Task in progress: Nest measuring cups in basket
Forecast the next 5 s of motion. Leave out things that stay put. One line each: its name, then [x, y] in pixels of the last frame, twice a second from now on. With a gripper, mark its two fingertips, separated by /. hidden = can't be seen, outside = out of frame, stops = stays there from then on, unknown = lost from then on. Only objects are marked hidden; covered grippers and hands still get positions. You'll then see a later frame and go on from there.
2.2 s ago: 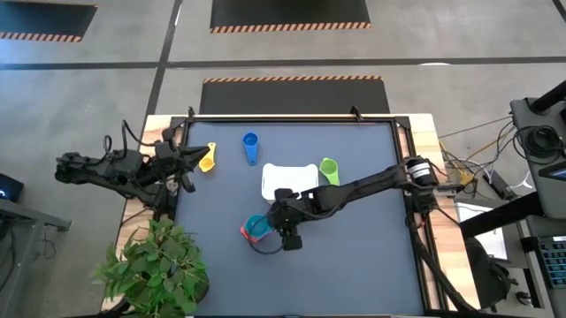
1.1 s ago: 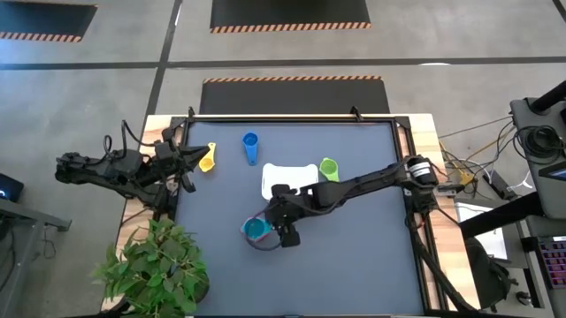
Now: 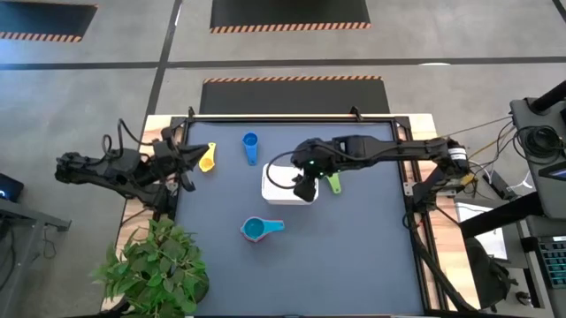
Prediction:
green measuring cup: [330, 171] [330, 171] [330, 171] [330, 171] [330, 171] [329, 171] [329, 170] [328, 166] [327, 152] [302, 162] [275, 188]
robot's left gripper: [209, 147]/[209, 147] [216, 140]/[216, 140] [226, 136]/[226, 136] [228, 136]/[228, 136] [227, 136]/[227, 136] [227, 136]/[227, 136] [227, 136]/[227, 136] [228, 138]/[228, 138] [234, 152]/[234, 152] [231, 166]/[231, 166] [230, 170]/[230, 170]
robot's right gripper: [293, 180]/[298, 169] [307, 172]/[311, 161] [321, 173]/[327, 164] [340, 181]/[349, 175] [331, 185]/[344, 176] [329, 184]/[341, 176] [331, 182]/[338, 178] [330, 178]/[337, 174] [332, 165]/[339, 161] [309, 171]/[314, 164] [283, 197]/[285, 188]

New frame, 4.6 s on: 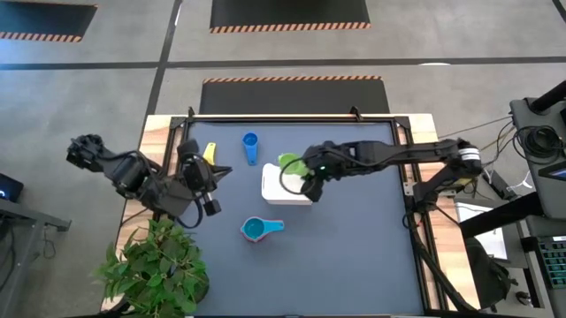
green measuring cup: [295, 165] [270, 194] [261, 210] [260, 223] stops
robot's left gripper: [231, 169]/[231, 169] [230, 169]/[230, 169] [230, 168]/[230, 168] [230, 168]/[230, 168] [230, 168]/[230, 168] [230, 169]/[230, 169] [230, 169]/[230, 169] [233, 163]/[233, 163] [251, 153]/[251, 153] [259, 135]/[259, 135] [256, 125]/[256, 125]
robot's right gripper: [303, 177]/[307, 169] [281, 201]/[281, 192] [273, 215]/[272, 205] [271, 227]/[270, 218] [271, 228]/[270, 219] [271, 229]/[269, 218] [273, 228]/[271, 216] [292, 214]/[291, 201] [300, 211]/[299, 197] [310, 206]/[308, 192] [312, 207]/[310, 192]

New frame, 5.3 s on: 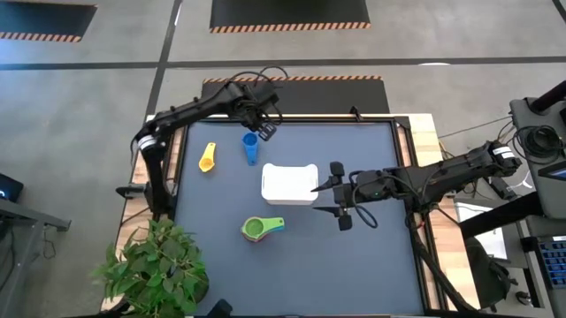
blue measuring cup: [251, 148] [251, 148] [251, 148] [251, 148] [251, 148] [250, 148] [249, 146] [248, 143] [252, 140] [253, 158] [254, 202]
robot's left gripper: [256, 125]/[256, 125] [257, 129]/[257, 129] [257, 140]/[257, 140] [256, 140]/[258, 142] [255, 139]/[263, 144] [254, 139]/[260, 143] [254, 142]/[257, 145] [257, 142]/[257, 142] [263, 133]/[263, 134] [273, 145]/[273, 145] [262, 212]/[262, 213]

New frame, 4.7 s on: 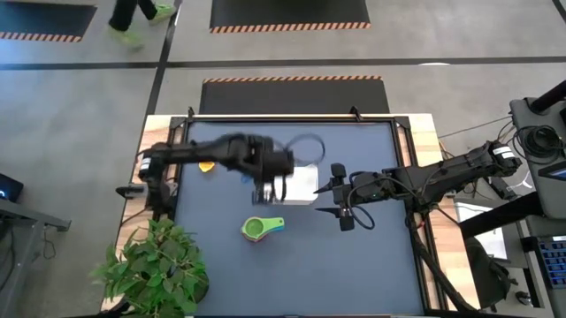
blue measuring cup: [251, 170] [256, 223] [253, 219] [250, 216] [252, 215] [256, 215] [255, 216] stops
robot's left gripper: [270, 175]/[270, 175] [256, 228]/[256, 228] [248, 234]/[248, 234] [234, 230]/[234, 230] [248, 222]/[248, 222] [248, 226]/[248, 226] [245, 227]/[245, 227] stops

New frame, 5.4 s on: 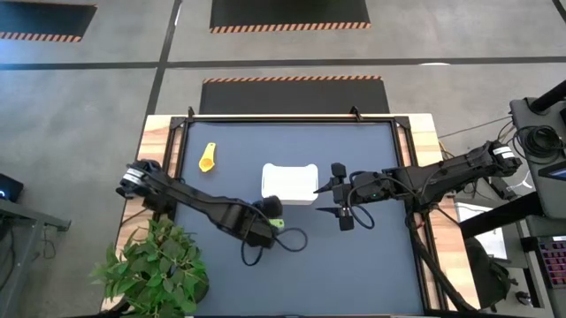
robot's left gripper: [261, 210]/[258, 211] [258, 210]/[258, 212] [246, 210]/[246, 212] [240, 212]/[240, 212] [242, 209]/[242, 209] [241, 208]/[241, 208] [245, 210]/[245, 210] [248, 211]/[248, 211] [254, 213]/[254, 213] [259, 215]/[259, 215] [263, 216]/[263, 216]
robot's right gripper: [315, 208]/[314, 194] [314, 208]/[313, 194] [306, 226]/[306, 222] [298, 226]/[298, 226] [294, 223]/[294, 223] [294, 223]/[294, 223] [290, 225]/[290, 225] stops

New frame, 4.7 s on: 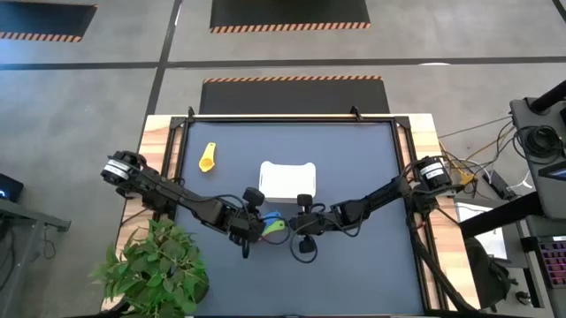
robot's left gripper: [261, 215]/[261, 215] [265, 216]/[265, 216] [267, 207]/[267, 207] [269, 208]/[269, 208] [269, 211]/[269, 211] [269, 213]/[269, 213] [272, 215]/[272, 215] [271, 209]/[271, 209] [270, 213]/[270, 213] stops

